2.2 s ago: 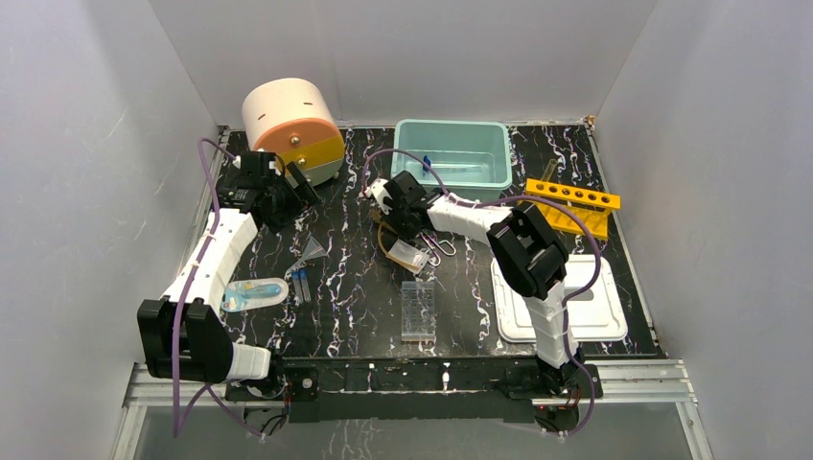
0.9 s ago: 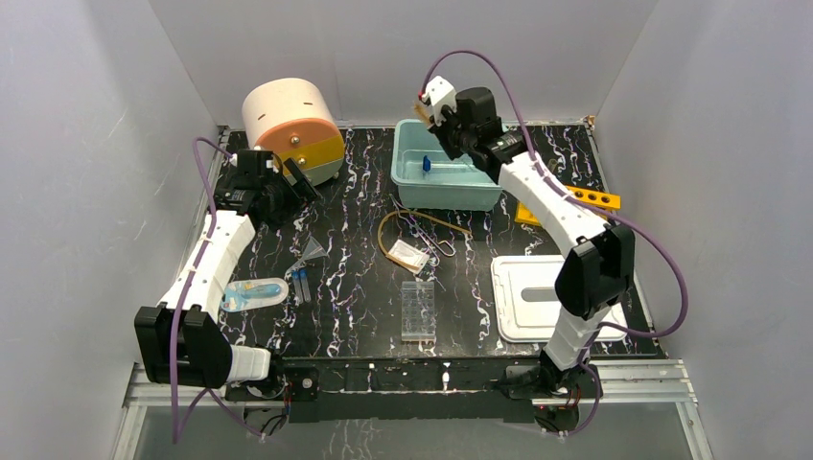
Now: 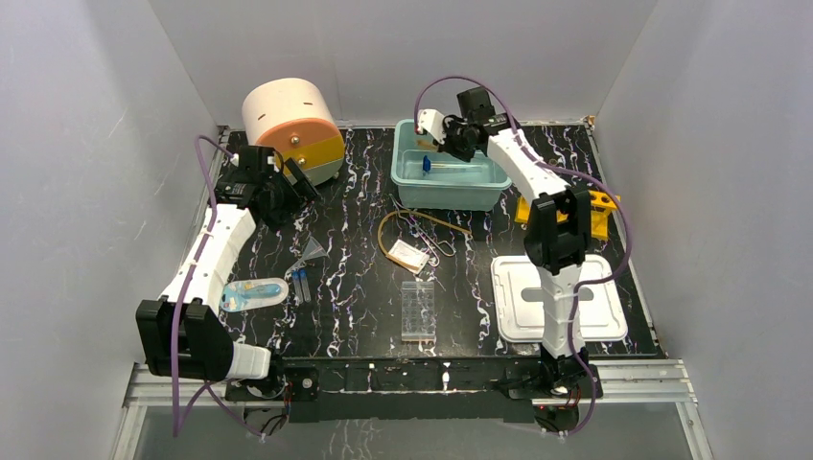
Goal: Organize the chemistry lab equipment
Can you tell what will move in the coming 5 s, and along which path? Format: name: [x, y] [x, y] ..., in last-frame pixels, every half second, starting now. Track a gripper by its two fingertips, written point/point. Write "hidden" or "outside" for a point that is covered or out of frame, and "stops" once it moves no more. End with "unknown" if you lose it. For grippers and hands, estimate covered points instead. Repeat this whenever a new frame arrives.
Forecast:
robot's right gripper: [452, 153]/[452, 153] [453, 160]/[453, 160] [451, 148]/[453, 141] [442, 126]/[459, 105] [415, 148]/[437, 136] [406, 240]/[420, 230] [407, 233]/[424, 224] [414, 228]/[428, 221] [414, 230]/[423, 224] [408, 236]/[413, 232] [397, 233]/[405, 225]

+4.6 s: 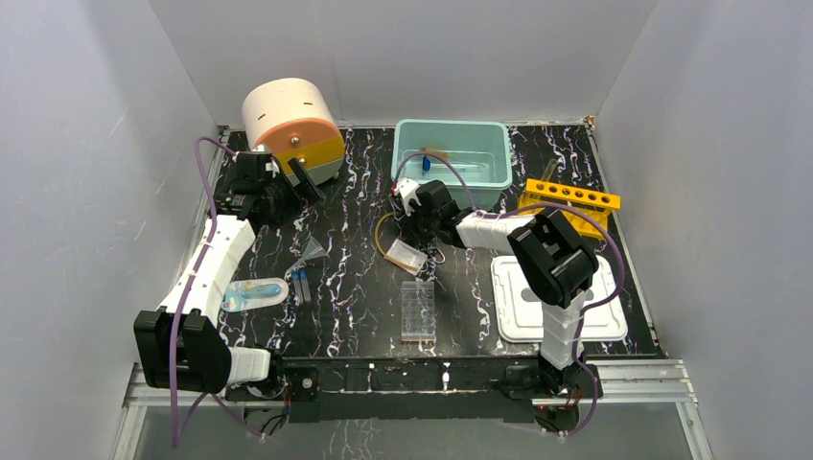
metal crucible tongs: [420, 236] [410, 238] [407, 238] [403, 238] [401, 238] [400, 238] [399, 238] [398, 238] [395, 239] [394, 239] [390, 232]
small white plastic packet: [405, 255] [396, 257] [394, 257] [391, 259] [389, 259] [389, 259] [389, 259] [388, 260] [382, 264] stops
robot's left gripper: [294, 215]/[323, 195] [295, 216]/[323, 196] [295, 218]/[323, 197] [295, 218]/[323, 197] [295, 220]/[323, 198] [300, 225]/[325, 203] [321, 223]/[343, 201] [348, 220]/[368, 204] [357, 208]/[366, 202] [361, 211]/[362, 210] [358, 198]/[359, 197]
robot's right gripper: [408, 237]/[413, 232] [396, 233]/[405, 225] [391, 225]/[403, 215] [384, 231]/[392, 223] [382, 225]/[387, 221] [388, 228]/[392, 224] [383, 226]/[387, 222] [380, 230]/[384, 225] [376, 228]/[379, 223] [375, 230]/[379, 223] [374, 224]/[389, 206]

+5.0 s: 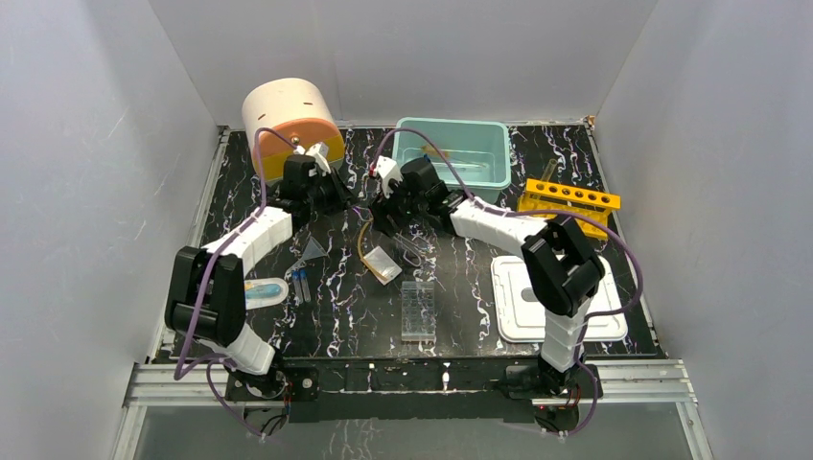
metal crucible tongs: [390, 233] [392, 220] [393, 216] [396, 211] [415, 189] [449, 158] [458, 154] [456, 156] [456, 158] [454, 159] [450, 163]
robot's left gripper: [359, 201]/[360, 201] [357, 190]/[359, 189] [356, 190]/[358, 189] [355, 185]/[357, 185] [334, 154]/[357, 140] [306, 155]/[331, 137] [304, 166]/[328, 146] [306, 175]/[330, 155] [306, 180]/[330, 160] stops
robot's right gripper: [373, 226]/[388, 208] [380, 229]/[392, 213] [378, 218]/[385, 206] [382, 216]/[383, 213] [399, 188]/[400, 185] [450, 131]/[451, 128] [445, 147]/[446, 144] [449, 145]/[449, 141] [450, 154]/[450, 151] [451, 158]/[453, 149] [449, 151]/[454, 136]

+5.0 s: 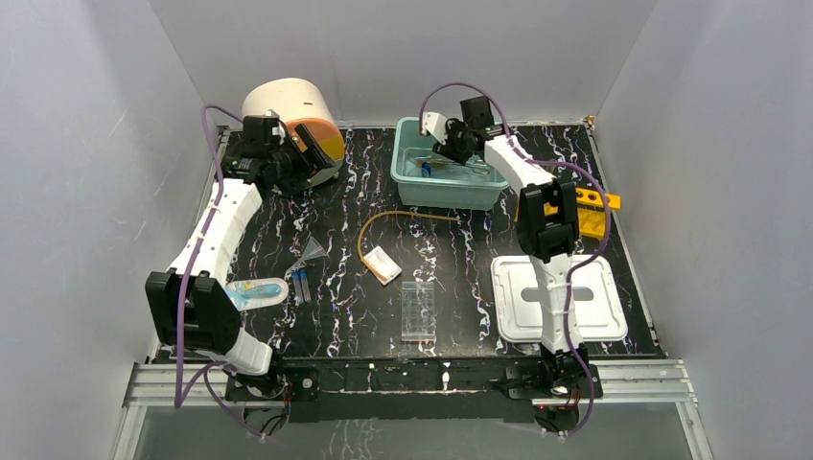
amber rubber tubing: [399, 239] [399, 239] [399, 239] [399, 239] [399, 239] [399, 239] [397, 234] [391, 208] [394, 152] [448, 143] [462, 144]
robot's left gripper: [309, 183]/[333, 163] [306, 193]/[331, 174] [280, 223]/[307, 200] [238, 251]/[266, 219] [234, 249]/[264, 217] [242, 243]/[272, 213] [243, 241]/[274, 211] [244, 239]/[274, 210] [250, 236]/[280, 207] [253, 233]/[283, 205] [258, 227]/[287, 198]
robot's right gripper: [450, 156]/[454, 142] [422, 119]/[440, 99] [364, 196]/[378, 186] [348, 239]/[363, 233] [352, 233]/[369, 228] [361, 236]/[373, 233] [366, 229]/[366, 229] [356, 182]/[356, 182] [369, 127]/[369, 127] [419, 109]/[419, 109] [446, 111]/[446, 111]

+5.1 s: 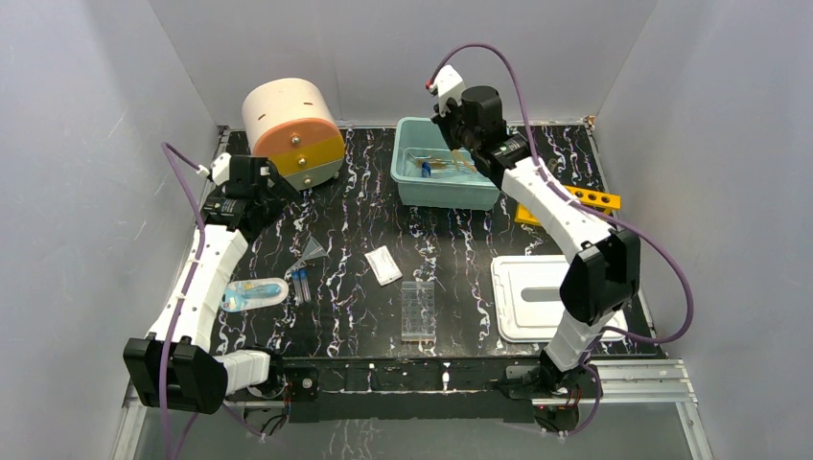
amber rubber tubing: [462, 145] [450, 154] [434, 162] stops
robot's left gripper: [259, 224]/[288, 195] [261, 223]/[290, 194] [262, 223]/[292, 196] [264, 218]/[294, 192] [274, 213]/[305, 188] [276, 214]/[305, 188] [306, 224]/[326, 206] [343, 256]/[362, 241] [352, 267]/[370, 254] [361, 273]/[375, 263] [367, 275]/[377, 263]
robot's right gripper: [445, 123]/[445, 123] [440, 144]/[440, 144] [430, 161]/[430, 161] [418, 159]/[427, 150] [415, 147]/[428, 140] [377, 216]/[397, 204] [397, 260]/[415, 253] [392, 264]/[402, 261] [397, 263]/[399, 262] stops

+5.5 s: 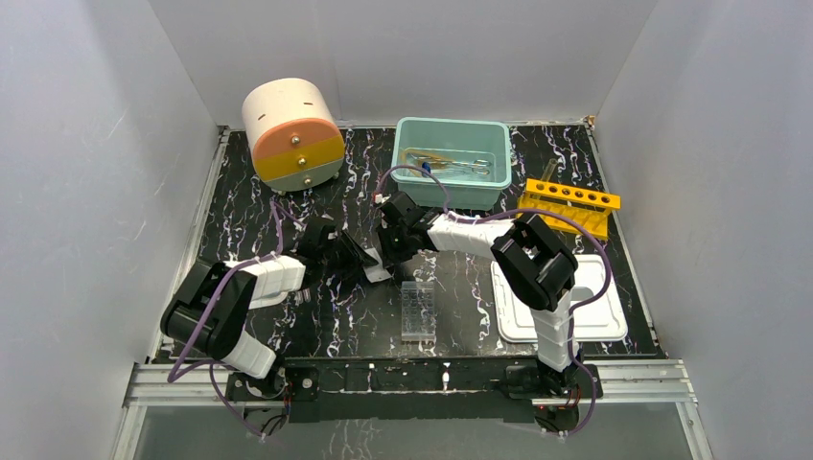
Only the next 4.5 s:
small white plastic packet: [375, 266] [378, 245] [382, 224] [396, 212] [396, 212] [399, 213] [425, 174] [443, 149] [448, 155] [450, 159]
robot's left gripper: [371, 268]/[377, 262] [373, 264]/[374, 263] [383, 226]/[384, 226] [398, 215]/[398, 215] [398, 215]/[399, 216] [396, 213]/[401, 216] [365, 191]/[385, 193] [349, 193]/[374, 188] [324, 203]/[351, 190] [310, 211]/[341, 196]
robot's right gripper: [385, 266]/[386, 266] [387, 265]/[390, 264] [391, 200]/[412, 194] [400, 191]/[412, 181] [397, 197]/[400, 192] [399, 201]/[399, 201] [436, 151]/[436, 151] [451, 139]/[451, 139] [453, 147]/[453, 147] [459, 147]/[471, 151]

